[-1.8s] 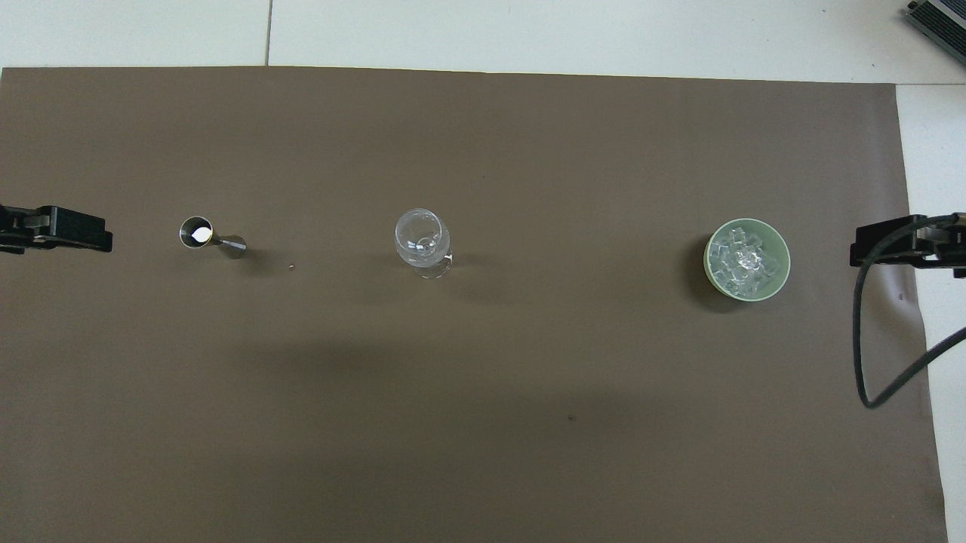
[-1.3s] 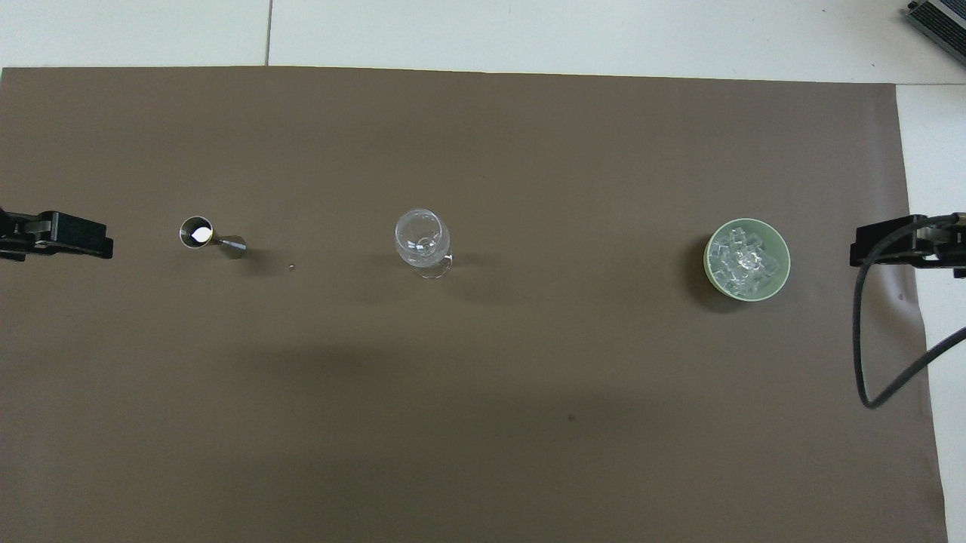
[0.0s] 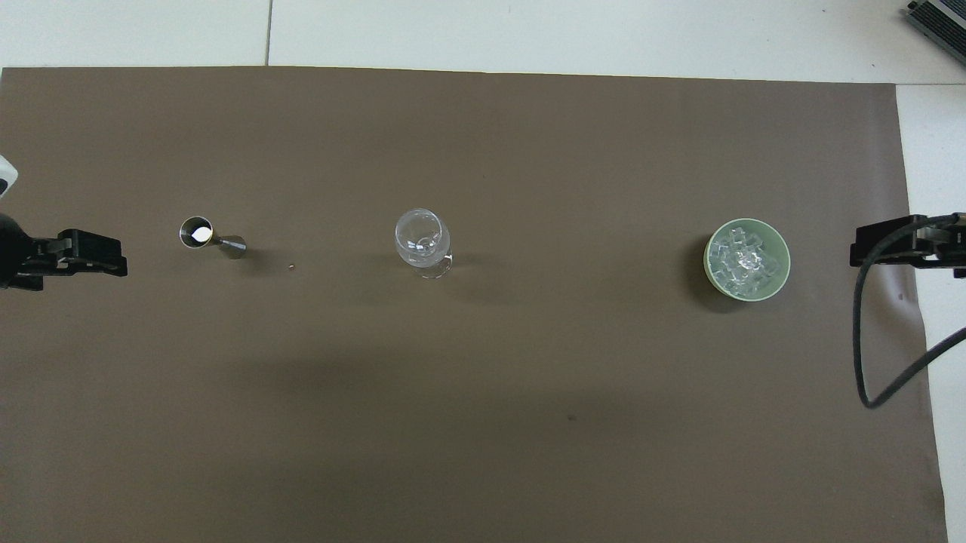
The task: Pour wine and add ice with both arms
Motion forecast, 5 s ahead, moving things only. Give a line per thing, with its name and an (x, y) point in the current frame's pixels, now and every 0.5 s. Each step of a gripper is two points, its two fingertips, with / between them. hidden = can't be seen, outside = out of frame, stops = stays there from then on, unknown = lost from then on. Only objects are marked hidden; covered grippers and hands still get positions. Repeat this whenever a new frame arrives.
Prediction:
robot's left gripper: (119, 266)/(40, 280) (110, 272)/(37, 301) (105, 286)/(48, 334) (100, 288)/(62, 352) (119, 286)/(96, 352) (136, 270)/(136, 332) (125, 261)/(143, 315) (144, 250)/(172, 297) (178, 243)/(206, 287) (191, 233)/(223, 273) (202, 223)/(237, 262)

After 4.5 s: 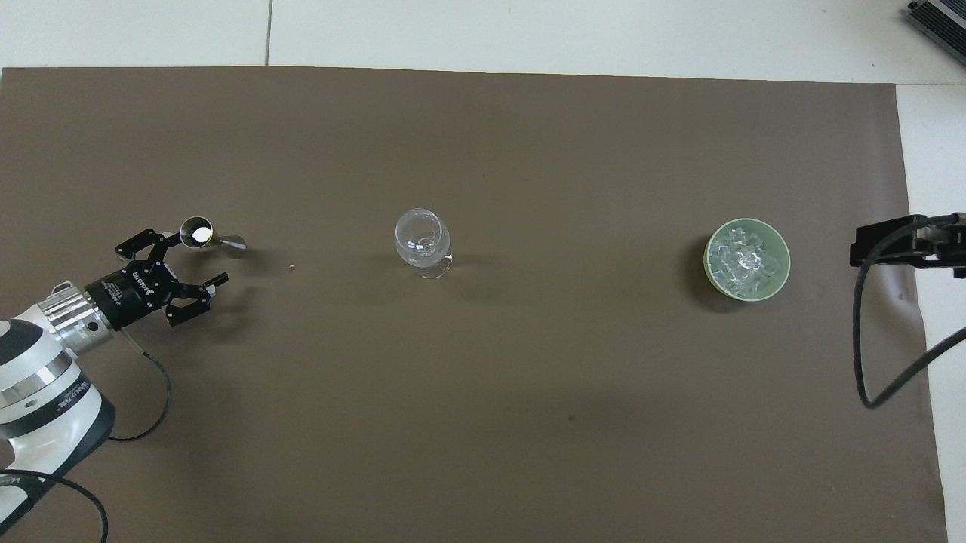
steel jigger: (213, 238) (213, 238) (213, 238) (213, 238) (211, 236) (204, 221) (226, 196) (254, 181) (302, 181) (347, 186) (375, 196)
robot's left gripper: (191, 232)/(224, 272) (203, 224)/(238, 262) (208, 224)/(238, 255) (212, 221)/(233, 242) (218, 226)/(229, 236) (208, 212)/(217, 220) (228, 183)/(237, 193) (257, 169)/(267, 179) (311, 173)/(321, 183) (355, 177)/(366, 187) (378, 185)/(388, 196)

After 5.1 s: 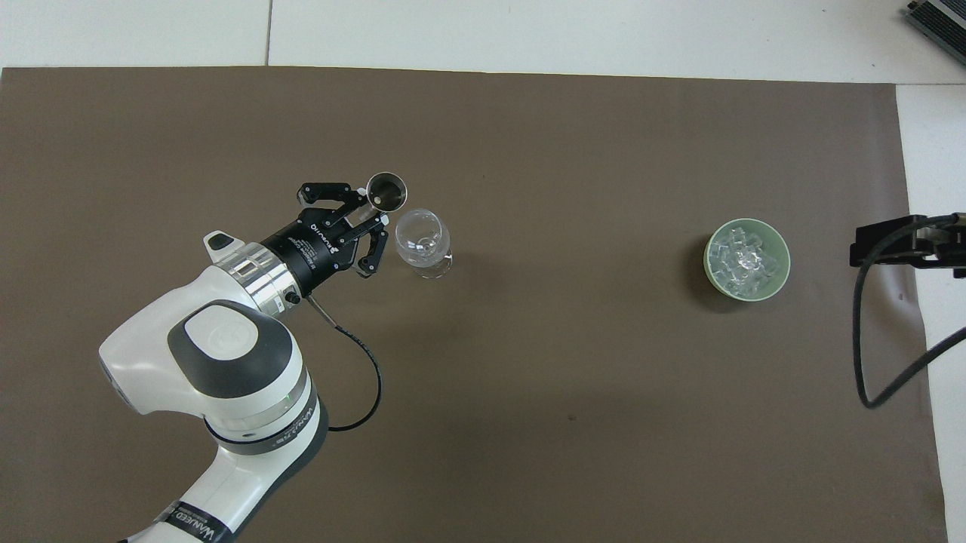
robot's left gripper: (381, 186)/(391, 199) (382, 187)/(390, 200) (386, 191)/(393, 204) (383, 192)/(389, 205) (384, 196)/(388, 209) (378, 190)/(382, 204) (381, 185)/(385, 198) (381, 185)/(383, 197) (376, 179)/(378, 191) (376, 167)/(376, 179) (380, 169)/(378, 180)

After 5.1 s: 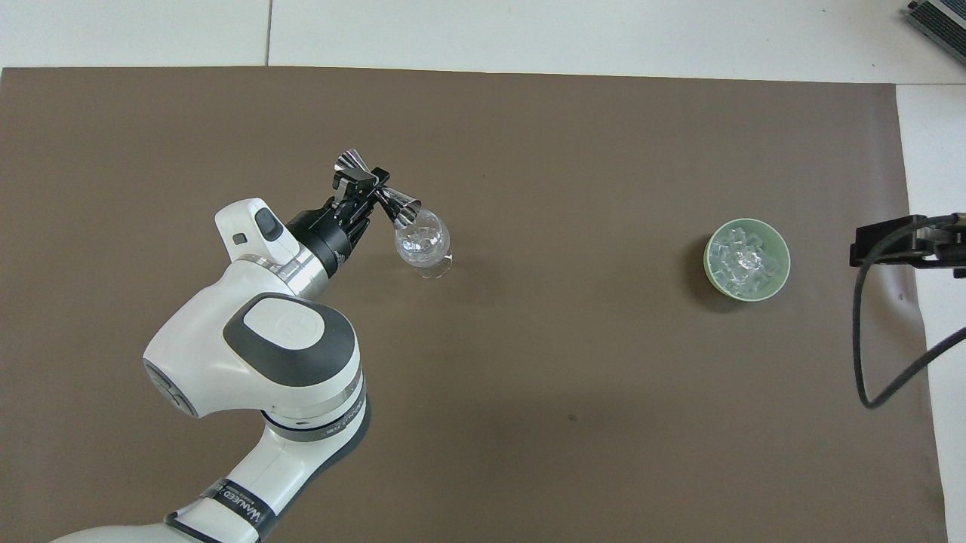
steel jigger: (379, 189) (384, 188) (390, 184) (383, 176) (378, 171) (379, 172) (380, 172) (375, 169) (361, 161) (347, 159) (332, 165)
robot's left gripper: (381, 169)/(380, 181) (387, 170)/(384, 180) (394, 165)/(391, 175) (389, 158)/(386, 168) (384, 152)/(380, 162) (386, 154)/(381, 163) (387, 154)/(382, 163) (384, 153)/(381, 163) (360, 139)/(362, 153) (341, 137)/(347, 152) (336, 149)/(345, 164)

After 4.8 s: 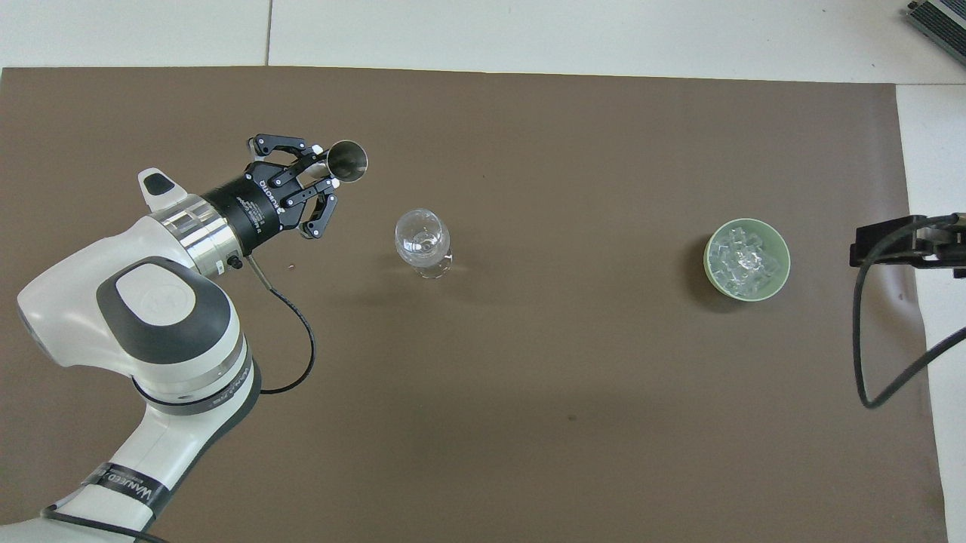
steel jigger: (337, 163) (322, 170) (308, 194) (279, 213) (252, 234) (221, 263) (199, 284) (193, 287) (196, 291) (200, 298) (196, 280)
robot's left gripper: (336, 146)/(344, 160) (326, 159)/(336, 172) (319, 185)/(327, 199) (290, 209)/(296, 224) (265, 227)/(271, 240) (237, 259)/(240, 273) (216, 278)/(218, 293) (212, 280)/(214, 294) (214, 284)/(216, 299) (217, 292)/(218, 307) (213, 277)/(215, 290)
robot's right gripper: (958, 265)/(859, 255) (958, 265)/(859, 255) (958, 265)/(859, 255) (958, 265)/(859, 255) (958, 265)/(859, 255) (958, 265)/(860, 255) (956, 266)/(859, 256) (891, 250)/(807, 242) (868, 269)/(795, 259) (819, 262)/(756, 253) (788, 263)/(733, 255)

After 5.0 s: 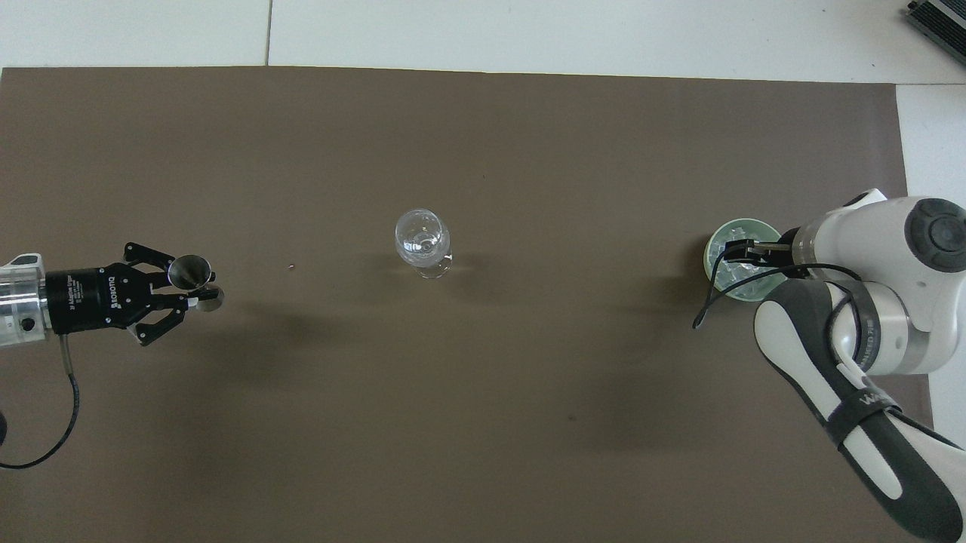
steel jigger: (196, 281) (190, 254) (195, 242) (207, 244) (211, 250) stops
robot's left gripper: (213, 278)/(216, 291) (201, 243)/(207, 254) (205, 234)/(212, 244) (221, 234)/(228, 244) (223, 238)/(230, 248) (210, 232)/(234, 264) (189, 235)/(217, 280) (164, 236)/(183, 289) (123, 231)/(129, 290) (93, 226)/(84, 286) (80, 226)/(55, 282)
robot's right gripper: (788, 263)/(733, 255) (778, 264)/(733, 258) (768, 264)/(734, 259) (760, 260)/(740, 257) (765, 239)/(745, 238) (691, 227)/(669, 225) (563, 245)/(541, 240) (455, 242)/(433, 235) (428, 219)/(407, 211) (420, 232)/(400, 225) (427, 235)/(393, 222)

